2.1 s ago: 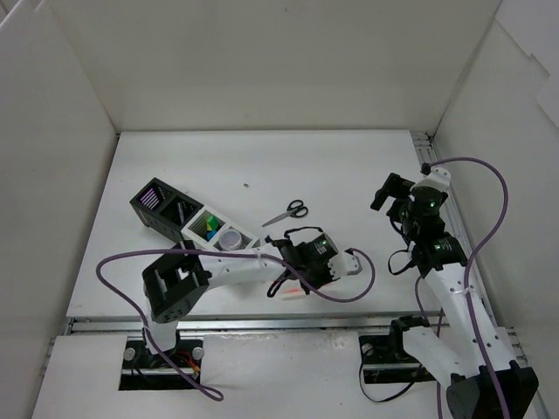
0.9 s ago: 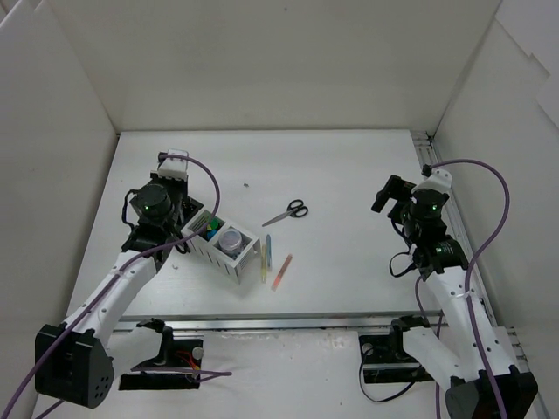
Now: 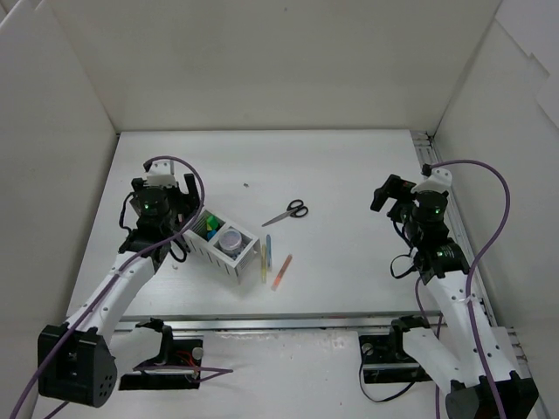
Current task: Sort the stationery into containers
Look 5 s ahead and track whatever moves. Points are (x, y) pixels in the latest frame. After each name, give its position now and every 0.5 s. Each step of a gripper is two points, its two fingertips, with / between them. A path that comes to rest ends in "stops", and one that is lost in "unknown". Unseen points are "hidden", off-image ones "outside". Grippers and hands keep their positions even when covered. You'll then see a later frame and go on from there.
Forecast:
orange highlighter: (281, 272) (281, 272) (281, 272) (281, 272) hidden hidden hidden (201, 213) (179, 220) (175, 221) (177, 214)
robot's left gripper: (163, 188)/(195, 186) (231, 193)/(260, 209) (283, 239)/(305, 258) (286, 273)/(295, 280) (285, 275)/(291, 279) (286, 279)/(286, 279) (265, 218)/(266, 219) (200, 214)/(201, 214) (185, 231)/(186, 230) (179, 226)/(179, 225) (176, 223)/(182, 213)

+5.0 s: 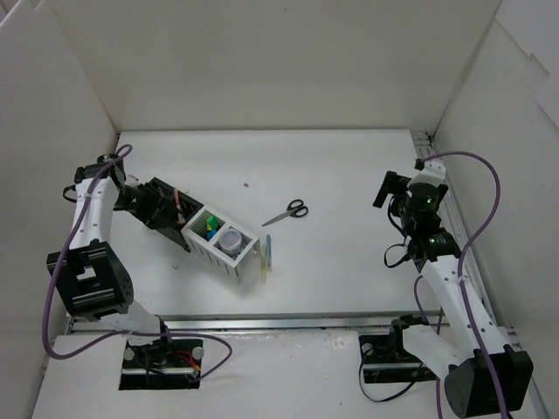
blue highlighter: (269, 252) (269, 252) (269, 252) (269, 252) (269, 252) (270, 252) (273, 253) hidden hidden hidden (225, 185)
robot's left gripper: (177, 224)/(182, 216) (168, 211)/(187, 189) (230, 185)/(265, 185) (263, 209)/(293, 212) (270, 223)/(292, 224) (269, 237)/(284, 236) (275, 238)/(283, 237) (282, 253)/(291, 253) (284, 268)/(285, 268) (286, 244)/(287, 244) (206, 181)/(207, 180)

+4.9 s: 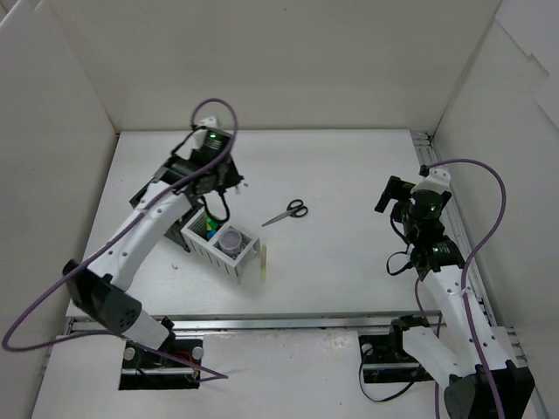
blue highlighter: (235, 179) (200, 199) (187, 210) (181, 216) (179, 215) (181, 214) hidden (181, 214) stops
robot's left gripper: (235, 179)/(236, 179) (197, 199)/(198, 198) (199, 218)/(199, 218) (191, 217)/(192, 217) (190, 218)/(192, 201) (191, 187)/(213, 168) (266, 213)/(299, 222) (262, 263)/(290, 275) (263, 273)/(289, 284) (272, 266)/(283, 269) (279, 270)/(280, 270)

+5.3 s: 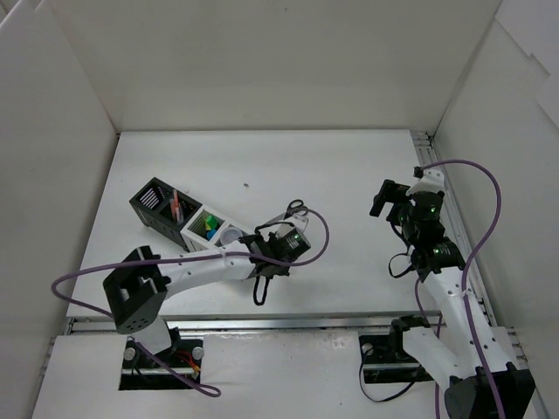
yellow highlighter: hidden (233, 178) (180, 193) (184, 216) (181, 218) (180, 219) hidden hidden hidden (181, 218) hidden
robot's left gripper: (281, 262)/(282, 262) (235, 187)/(236, 186) (190, 210)/(191, 210) (188, 220)/(189, 220) (180, 223)/(192, 212) (171, 225)/(187, 212) (182, 237)/(210, 226) (191, 228)/(206, 221) (191, 216)/(192, 216) (165, 213)/(195, 199) (172, 224)/(202, 215)
robot's right gripper: (376, 197)/(407, 203) (380, 197)/(411, 204) (380, 198)/(412, 205) (381, 199)/(412, 207) (380, 200)/(411, 208) (375, 201)/(406, 206) (374, 201)/(404, 206) (374, 201)/(405, 206) (375, 201)/(406, 206) (347, 196)/(377, 196) (304, 193)/(332, 194)

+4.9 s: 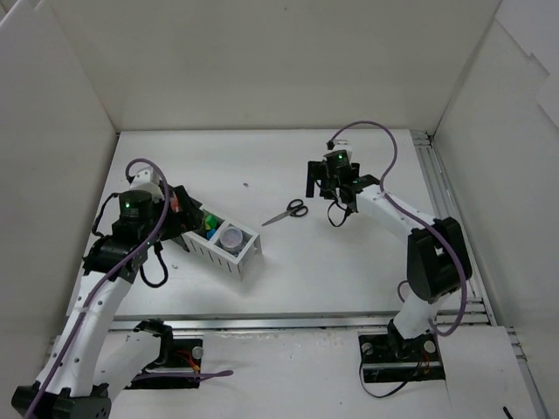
black-handled scissors: (287, 213) (287, 213) (299, 219) (307, 211) (277, 234) (270, 228) (249, 223) (179, 188) (147, 173) (138, 174) (142, 184)
clear jar of paper clips: (231, 239) (231, 239) (231, 239) (231, 239) (231, 239) (231, 239) (227, 237) (205, 226) (196, 221) stops
robot's left gripper: (171, 222)/(201, 213) (167, 227)/(197, 217) (164, 228)/(194, 218) (209, 216)/(236, 219) (254, 208)/(275, 220) (265, 211)/(276, 216) (266, 215)/(267, 215) (196, 172)/(198, 172) (153, 152)/(155, 151) (120, 154)/(121, 154) (131, 160)/(134, 159)
robot's right gripper: (310, 190)/(338, 191) (300, 212)/(325, 211) (314, 209)/(314, 209) (318, 190)/(318, 190) (276, 209)/(276, 209) (273, 206)/(273, 206) (264, 210)/(281, 194) (286, 190)/(317, 176) (303, 191)/(335, 181) (285, 204)/(313, 187) (269, 212)/(293, 192)

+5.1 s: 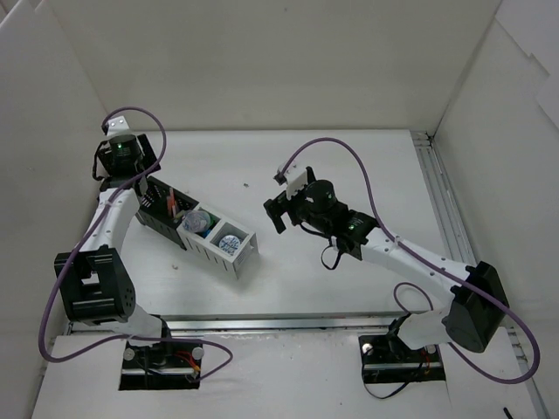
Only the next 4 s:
black-handled scissors: (145, 187) hidden hidden hidden hidden (155, 195) (155, 195) hidden (155, 195)
clear jar of paper clips: (197, 221) (197, 221) hidden hidden (215, 219) (224, 233) (228, 237) stops
robot's left gripper: (125, 168)/(147, 160) (158, 180)/(187, 178) (193, 221)/(215, 222) (198, 221)/(210, 221) (206, 217)/(219, 218) (219, 230)/(231, 230) (222, 234)/(238, 233) (194, 199)/(226, 196) (132, 241)/(163, 224)
robot's right gripper: (267, 212)/(291, 191) (263, 214)/(286, 193) (267, 221)/(290, 199) (270, 219)/(294, 198) (273, 218)/(298, 197) (278, 219)/(303, 199) (281, 220)/(306, 201) (292, 212)/(321, 197) (355, 206)/(387, 212)

